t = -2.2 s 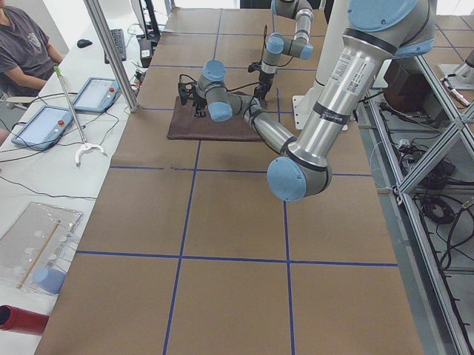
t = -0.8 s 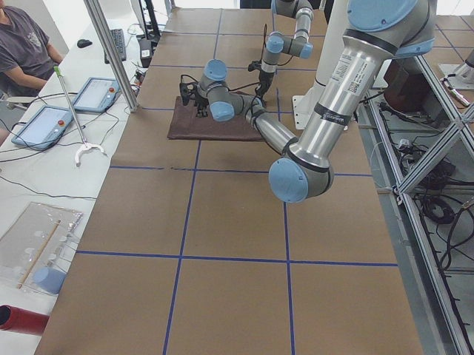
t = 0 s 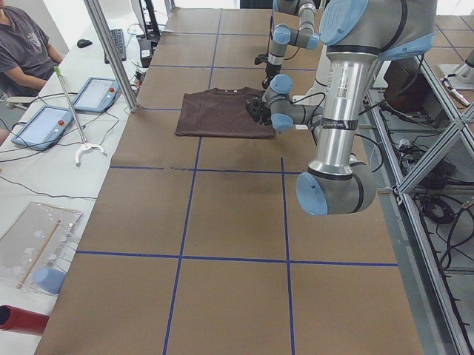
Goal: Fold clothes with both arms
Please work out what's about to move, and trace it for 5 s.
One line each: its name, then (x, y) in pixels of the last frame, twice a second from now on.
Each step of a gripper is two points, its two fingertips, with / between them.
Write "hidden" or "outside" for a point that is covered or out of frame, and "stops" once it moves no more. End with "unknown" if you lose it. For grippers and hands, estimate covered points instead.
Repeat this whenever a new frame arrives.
dark brown T-shirt: (225, 113) (225, 113) (225, 113) (229, 112) (233, 110) (236, 109) (230, 107) (226, 108) (221, 109) (216, 111) (216, 111)
robot's left gripper: (260, 124)/(255, 116) (270, 135)/(264, 128) (273, 139)/(268, 131) (274, 138)/(271, 134) (273, 128)/(273, 128) (280, 109)/(280, 108) (263, 94)/(263, 94) (239, 98)/(238, 98) (211, 109)/(211, 109) (192, 121)/(189, 113) (198, 116)/(196, 109)
robot's right gripper: (266, 95)/(266, 95) (266, 95)/(266, 95) (266, 95)/(266, 95) (266, 95)/(266, 95) (267, 94)/(267, 94) (275, 87)/(276, 86) (257, 76)/(257, 76) (233, 76)/(234, 76) (211, 84)/(211, 84) (182, 80)/(190, 79) (179, 76)/(191, 74)

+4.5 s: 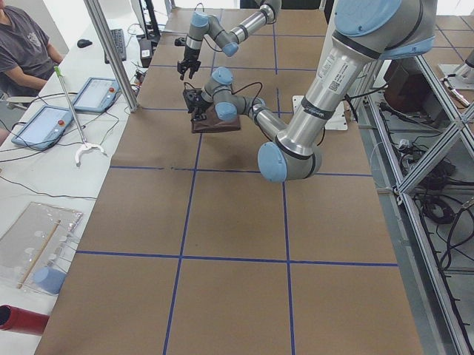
robot's left gripper: (192, 121)/(189, 113) (199, 116)/(197, 109) (200, 114)/(198, 108) (200, 112)/(198, 106) (199, 112)/(197, 106) (197, 112)/(195, 105) (191, 116)/(189, 110) (177, 144)/(177, 137) (164, 181)/(167, 173) (177, 219)/(184, 201) (203, 232)/(208, 207)
robot's right gripper: (182, 80)/(189, 79) (179, 76)/(191, 75) (196, 94)/(200, 93) (203, 100)/(203, 100) (197, 102)/(197, 102) (187, 98)/(187, 98) (177, 80)/(177, 80) (184, 38)/(184, 38) (207, 8)/(207, 8) (226, 7)/(226, 4) (229, 9)/(230, 3)

